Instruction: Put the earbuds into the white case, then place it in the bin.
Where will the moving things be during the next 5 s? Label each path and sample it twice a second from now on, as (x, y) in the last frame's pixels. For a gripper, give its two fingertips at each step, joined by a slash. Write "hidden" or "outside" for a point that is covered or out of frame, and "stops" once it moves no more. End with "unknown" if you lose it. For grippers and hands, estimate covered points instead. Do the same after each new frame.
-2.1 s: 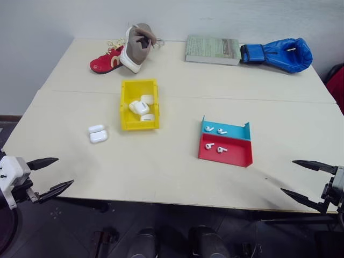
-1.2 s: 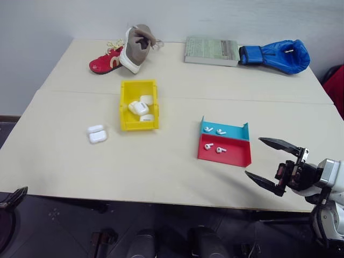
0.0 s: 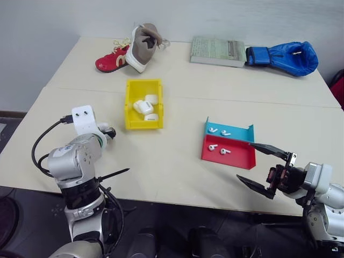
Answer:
white earbud charging case: (103, 132) hidden hidden hidden (98, 128) (118, 125) (170, 144) (172, 153) (172, 160) (174, 164) (175, 166)
left gripper: (93, 137)/(113, 134) (95, 137)/(115, 134) (97, 138)/(118, 135) (96, 137)/(118, 134) (90, 131)/(109, 130) (113, 120)/(129, 134) (169, 132)/(176, 161) (171, 140)/(178, 170) (172, 146)/(179, 177) (173, 150)/(181, 181) (174, 152)/(182, 183)
right gripper: (249, 144)/(236, 175) (249, 144)/(236, 175) (249, 144)/(236, 176) (250, 146)/(236, 177) (253, 146)/(239, 178) (275, 160)/(262, 190) (282, 171)/(270, 199) (239, 151)/(231, 178) (223, 144)/(218, 168) (224, 145)/(220, 160) (225, 145)/(222, 155)

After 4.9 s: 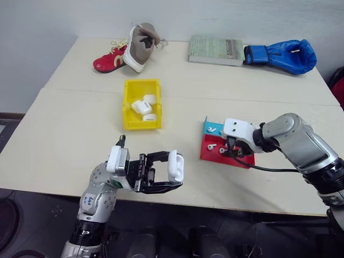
white earbud charging case: (176, 167) (173, 164) (173, 163) (170, 158) (178, 132) (182, 125) (186, 120) (187, 120) (186, 123) (172, 124) (167, 131)
white earbud: (224, 151) (224, 151) (224, 151) (221, 143) (213, 105) (204, 105) (196, 105) (198, 109) (196, 115) (178, 118) (172, 125)
left gripper: (175, 153)/(183, 184) (171, 151)/(180, 181) (171, 150)/(180, 180) (169, 147)/(177, 176) (174, 121)/(186, 152) (177, 117)/(191, 146) (180, 113)/(196, 142) (182, 113)/(197, 141) (180, 115)/(195, 143) (167, 117)/(181, 143) (161, 122)/(176, 149)
right gripper: (225, 145)/(222, 155) (225, 147)/(222, 155) (224, 149)/(223, 154) (221, 138)/(220, 146) (211, 96)/(209, 108) (202, 94)/(198, 107) (195, 95)/(191, 107) (197, 99)/(192, 112) (209, 104)/(203, 122) (243, 106)/(230, 139) (238, 108)/(229, 133)

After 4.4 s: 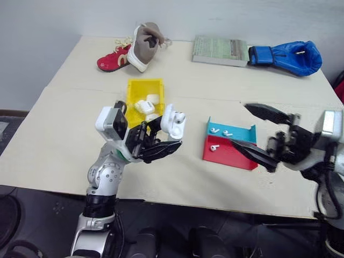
white earbud charging case: (174, 123) (168, 129) (162, 135) (157, 140) (158, 142) (160, 142) (158, 141) (158, 140) (158, 139) (166, 130) (174, 122)
white earbud: (180, 117) (173, 124) (167, 130) (162, 135) (163, 136) (164, 136) (162, 135) (162, 134) (162, 134) (170, 125) (180, 117)
white earbud: (227, 133) (227, 133) (226, 132) (226, 132) (225, 132) (224, 132) (223, 131) (222, 131) (222, 131) (216, 108) (206, 92)
left gripper: (168, 116)/(182, 142) (163, 121)/(177, 148) (157, 127)/(171, 153) (153, 131)/(167, 157) (155, 132)/(168, 158) (156, 132)/(170, 159) (154, 131)/(168, 157) (154, 130)/(168, 157) (154, 130)/(168, 156) (161, 121)/(176, 148) (169, 114)/(184, 141)
right gripper: (244, 105)/(230, 140) (239, 107)/(229, 134) (234, 109)/(228, 128) (228, 118)/(227, 130) (227, 125)/(226, 135) (221, 126)/(223, 134) (221, 127)/(223, 134) (219, 126)/(221, 134) (219, 128)/(220, 134) (214, 103)/(214, 110) (205, 84)/(204, 92)

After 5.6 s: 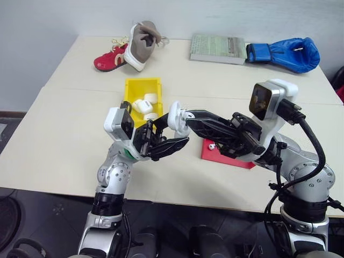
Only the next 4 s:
white earbud charging case: (179, 120) (182, 121) (182, 122) (184, 132) (187, 144) (190, 156) (168, 124) (142, 87) (134, 76)
left gripper: (174, 112)/(189, 139) (177, 113)/(192, 140) (177, 114)/(192, 140) (181, 123)/(192, 149) (186, 134)/(193, 159) (191, 146)/(193, 169) (166, 116)/(175, 134) (135, 80)/(152, 93) (126, 72)/(145, 81)
right gripper: (186, 111)/(186, 121) (187, 115)/(186, 125) (185, 116)/(185, 126) (189, 123)/(189, 131) (194, 131)/(194, 136) (199, 139)/(199, 141) (221, 135)/(211, 146) (258, 132)/(235, 151) (268, 128)/(241, 152)

